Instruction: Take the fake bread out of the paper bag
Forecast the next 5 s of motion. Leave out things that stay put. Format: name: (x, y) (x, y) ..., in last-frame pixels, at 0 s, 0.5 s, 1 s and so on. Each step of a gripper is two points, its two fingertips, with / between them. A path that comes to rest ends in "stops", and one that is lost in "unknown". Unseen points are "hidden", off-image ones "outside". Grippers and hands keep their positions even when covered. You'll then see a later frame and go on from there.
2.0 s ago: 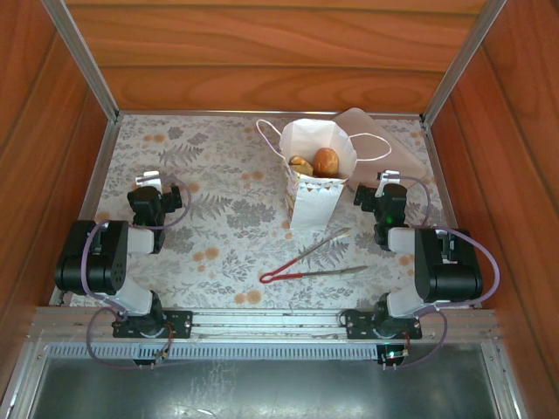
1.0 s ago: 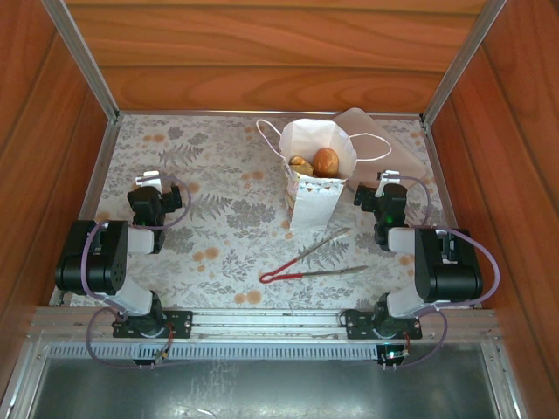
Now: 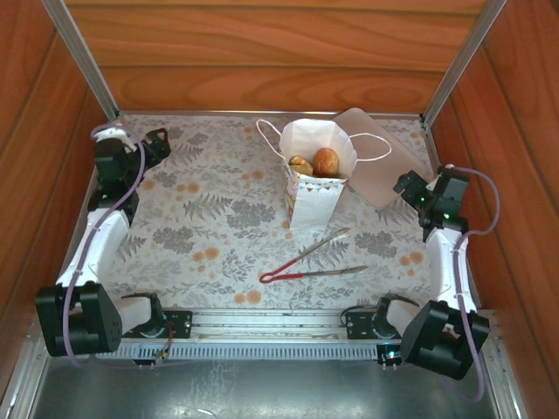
patterned paper bag: (316, 172) (316, 172) (316, 172) (316, 172) (286, 170) (255, 168) (224, 167) (206, 166) (198, 166) stops
brown bread roll: (326, 164) (326, 164) (326, 164) (326, 164) (298, 162) (270, 160) (243, 158) (225, 156) (218, 155) stops
yellow bread pastry: (300, 168) (300, 168) (300, 168) (300, 168) (273, 165) (246, 163) (218, 161) (201, 160) (194, 160) stops
robot's left gripper: (143, 143)/(166, 131) (238, 129)/(248, 124) (272, 131)/(276, 127) (275, 128)/(276, 126) (273, 124)/(274, 124) (233, 113)/(233, 113) (163, 110)/(163, 110) (141, 113)/(141, 113) (144, 118)/(145, 115) stops
robot's right gripper: (400, 177)/(421, 196) (406, 159)/(425, 181) (392, 151)/(404, 168) (385, 151)/(392, 164) (380, 141)/(384, 148) (348, 138)/(348, 138) (292, 133)/(292, 133) (253, 126)/(257, 128) (290, 111)/(306, 115) (333, 154)/(347, 160) (330, 161)/(343, 164)

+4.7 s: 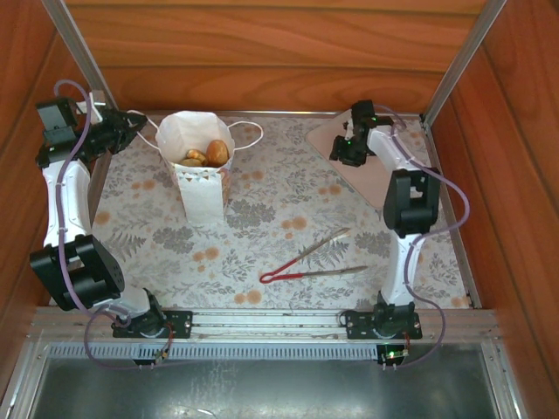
pink tray: (369, 158) (369, 158) (369, 158) (350, 167) (315, 178) (300, 184) stops
robot's right gripper: (330, 158)/(343, 162) (325, 163)/(337, 164) (328, 168)/(335, 167) (317, 187)/(318, 186) (300, 208)/(300, 207) (295, 221)/(295, 220) (294, 219)/(294, 218) (293, 218)/(293, 218) (293, 219)/(293, 218) (293, 218)/(293, 218) (292, 213)/(297, 195)

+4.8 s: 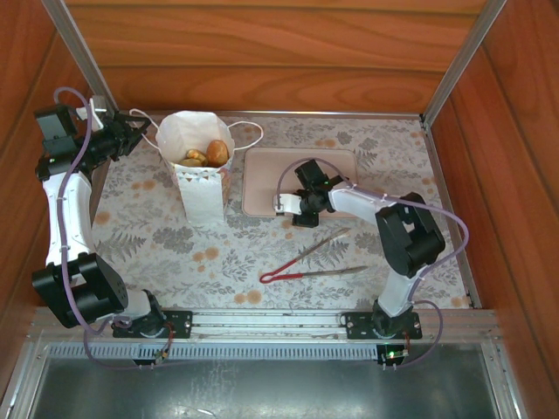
patterned paper bag: (198, 166) (198, 166) (198, 166) (198, 166) (198, 166) (198, 166) (182, 165) (163, 164) (169, 171) (184, 177) (187, 184)
brown bread roll: (218, 155) (218, 155) (218, 155) (218, 155) (218, 155) (218, 155) (198, 156) (175, 159) (180, 166) hidden hidden
yellow bread pastry: (194, 160) (194, 160) (194, 160) (194, 160) (194, 160) (194, 160) (175, 160) (152, 160) hidden hidden hidden
robot's left gripper: (145, 129)/(149, 120) (144, 130)/(149, 118) (145, 130)/(150, 118) (146, 123)/(149, 117) (147, 119)/(148, 117) (150, 119)/(150, 116) (144, 110)/(144, 110) (115, 100)/(115, 100) (162, 117)/(162, 117) (187, 131)/(187, 131) (198, 149)/(198, 149)
robot's right gripper: (293, 225)/(293, 209) (302, 185)/(321, 175) (313, 220)/(334, 235) (291, 246)/(314, 264) (255, 190)/(279, 201) (257, 136)/(275, 144) (255, 130)/(255, 130) (225, 145)/(225, 145) (243, 177)/(243, 177) (253, 185)/(253, 185) (259, 203)/(259, 203)

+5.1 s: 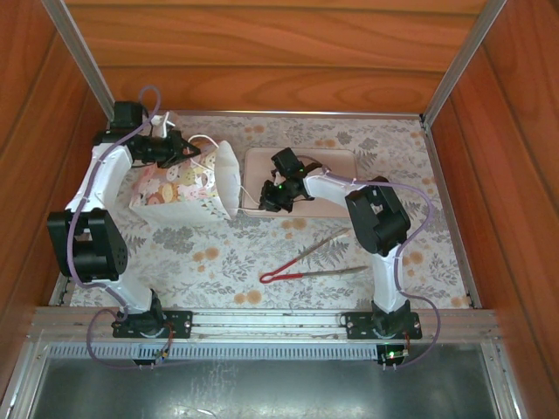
red-handled metal tongs: (311, 262) (311, 262) (311, 262) (311, 262) (311, 262) (311, 262) (311, 262) (314, 263) (342, 261) (377, 240) (385, 219)
robot's left gripper: (199, 151)/(199, 151) (206, 147)/(206, 146) (222, 153)/(225, 149) (243, 162)/(254, 156) (256, 171)/(270, 167) (253, 170)/(267, 167) (242, 163)/(257, 161) (237, 162)/(252, 159) (236, 162)/(250, 159) stops
robot's right gripper: (260, 207)/(261, 207) (259, 195)/(268, 199) (284, 201)/(299, 207) (305, 217)/(320, 226) (305, 247)/(320, 259) (282, 266)/(300, 284) (289, 260)/(302, 282) (290, 259)/(302, 279) (332, 264)/(339, 281) (367, 244)/(376, 259) (367, 211)/(384, 218)

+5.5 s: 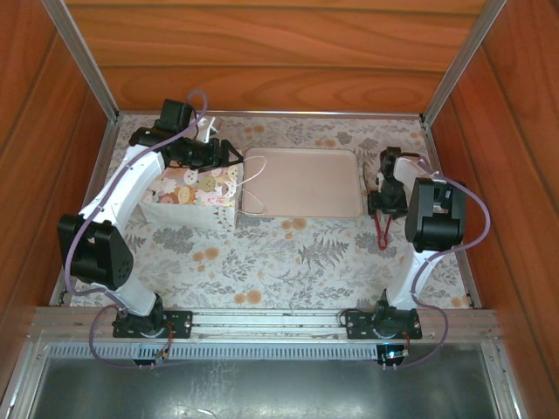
red-handled metal tongs: (382, 203) (384, 204) (384, 204) (384, 204) (384, 204) (384, 204) (385, 204) (390, 196) (392, 183) (383, 172) (364, 171)
robot's right gripper: (374, 217)/(394, 218) (373, 215)/(397, 219) (374, 222)/(396, 224) (375, 223)/(395, 224) (373, 220)/(395, 221) (374, 216)/(395, 217) (376, 216)/(392, 217) (383, 201)/(398, 202) (387, 190)/(403, 193) (385, 180)/(399, 184) (363, 180)/(373, 184)

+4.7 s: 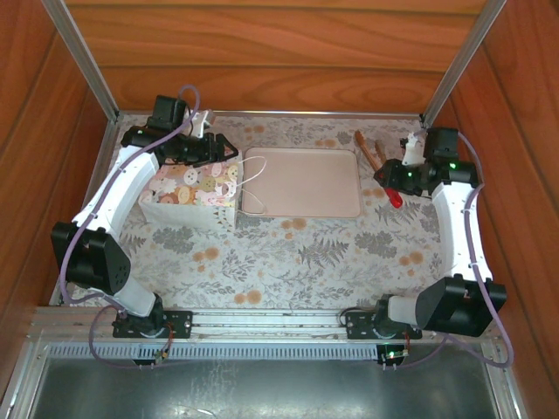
patterned paper bag: (192, 189) (192, 189) (192, 189) (192, 189) (192, 189) (193, 189) (192, 189) (188, 188) (183, 186) (180, 186) (177, 187)
red-handled metal tongs: (380, 168) (354, 173) (334, 178) (324, 186) (321, 189) (305, 195) (277, 209) (263, 202) (251, 201) (244, 203) (241, 205)
robot's left gripper: (222, 156)/(238, 153) (232, 159)/(249, 158) (244, 167)/(263, 169) (257, 171)/(274, 175) (264, 172)/(267, 173) (246, 168)/(246, 168) (222, 166)/(223, 166) (205, 158)/(205, 158) (198, 155)/(198, 155) (199, 156)/(200, 156) (190, 160)/(190, 160)
robot's right gripper: (375, 176)/(387, 180) (352, 182)/(361, 186) (329, 190)/(338, 191) (325, 197)/(333, 199) (324, 199)/(332, 201) (310, 203)/(317, 204) (281, 219)/(288, 218) (269, 210)/(276, 209) (255, 213)/(262, 212) (247, 208)/(255, 207) (247, 213)/(253, 213)

